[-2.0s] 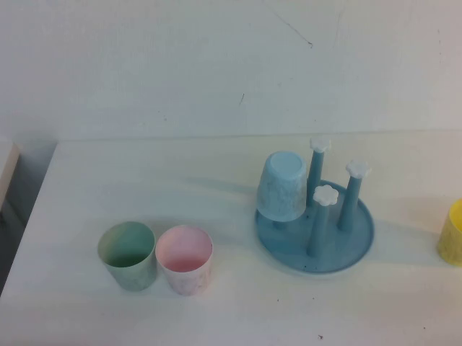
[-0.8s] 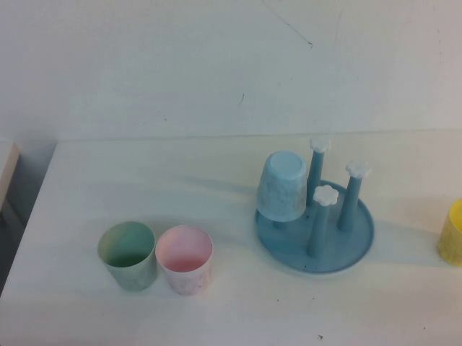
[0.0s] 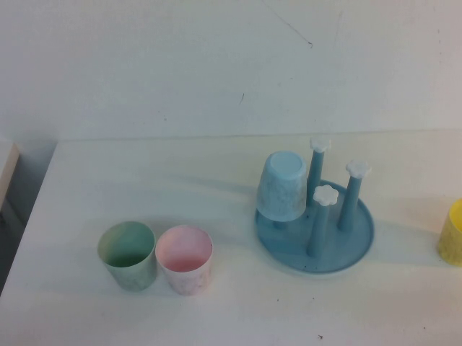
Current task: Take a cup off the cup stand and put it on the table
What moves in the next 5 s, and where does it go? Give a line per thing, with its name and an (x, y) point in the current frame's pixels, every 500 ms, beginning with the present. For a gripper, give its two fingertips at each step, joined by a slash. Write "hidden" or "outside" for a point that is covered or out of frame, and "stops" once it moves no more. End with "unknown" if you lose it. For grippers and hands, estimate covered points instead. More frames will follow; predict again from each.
light blue cup: (282, 187) (282, 187) (282, 187) (282, 187) (282, 187) (282, 187) (282, 187) (281, 187) (275, 164) (269, 123) (282, 237)
robot's left gripper: outside (34, 267)/(35, 267) (86, 219)/(86, 219) (201, 174)/(201, 174) (250, 139)/(292, 168) (270, 145)/(311, 172) (264, 161)/(303, 187) (267, 171)/(299, 191) (260, 143)/(295, 165) (245, 98)/(288, 119) (256, 212)/(300, 229)

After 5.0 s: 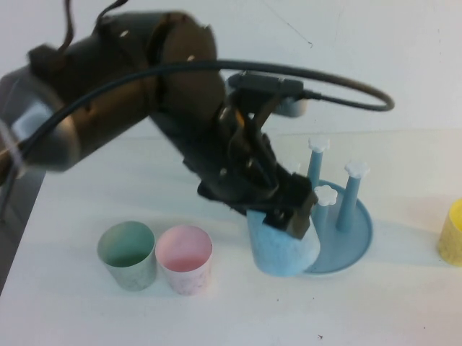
light blue cup: (282, 237) (267, 262) (265, 229) (264, 197) (262, 176) (259, 174) (258, 166) (259, 164) (266, 172) (367, 157) (397, 158)
robot's left gripper: (256, 212)/(300, 229) (240, 264)/(272, 245) (265, 221)/(282, 188) (266, 221)/(282, 187) (244, 189)/(255, 154) (245, 190)/(256, 155) (243, 184)/(254, 150) (242, 184)/(254, 152) (242, 188)/(257, 157) (200, 178)/(212, 151) (176, 194)/(177, 194)
robot's right gripper: outside outside outside (297, 269)/(308, 249) (280, 267)/(301, 230) (255, 226)/(280, 190) (248, 202)/(252, 195) (248, 202)/(251, 197) (248, 203)/(250, 201) (377, 201)/(379, 199) (359, 222)/(360, 220)

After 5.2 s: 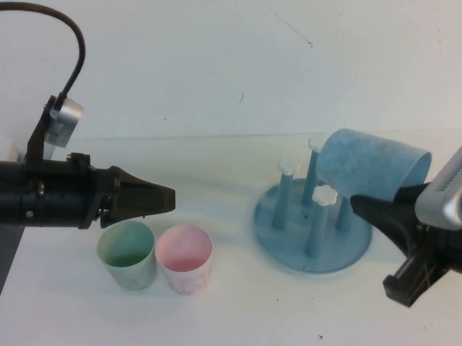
light blue cup: (373, 167) hidden hidden hidden (458, 280) (444, 277) stops
robot's left gripper: (176, 201)/(176, 201) (178, 204)/(178, 204) (175, 198)/(175, 198) (178, 202)/(178, 202) (178, 203)/(178, 203) (176, 209)/(176, 209) (173, 207)/(173, 207) (168, 184)/(168, 184) (77, 155)/(77, 155) (32, 230)/(32, 230) (82, 287)/(82, 287)
robot's right gripper: (356, 196)/(358, 194) outside outside (433, 301)/(434, 299) (456, 302)/(457, 301) (444, 297)/(450, 289) (428, 279)/(443, 260) (444, 213)/(456, 199) (432, 200)/(432, 200) outside outside

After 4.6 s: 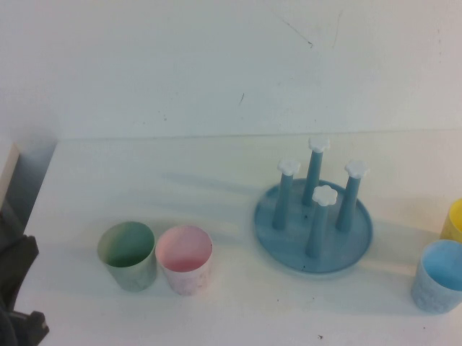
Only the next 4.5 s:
robot's left gripper: (37, 241)/(38, 241) (93, 299)/(93, 299) (86, 294)/(86, 295) (93, 302)/(94, 302) (98, 307)/(98, 307) (98, 308)/(99, 308) (99, 308)/(99, 308) (99, 308)/(99, 308) (99, 308)/(99, 308) (110, 311)/(110, 311)

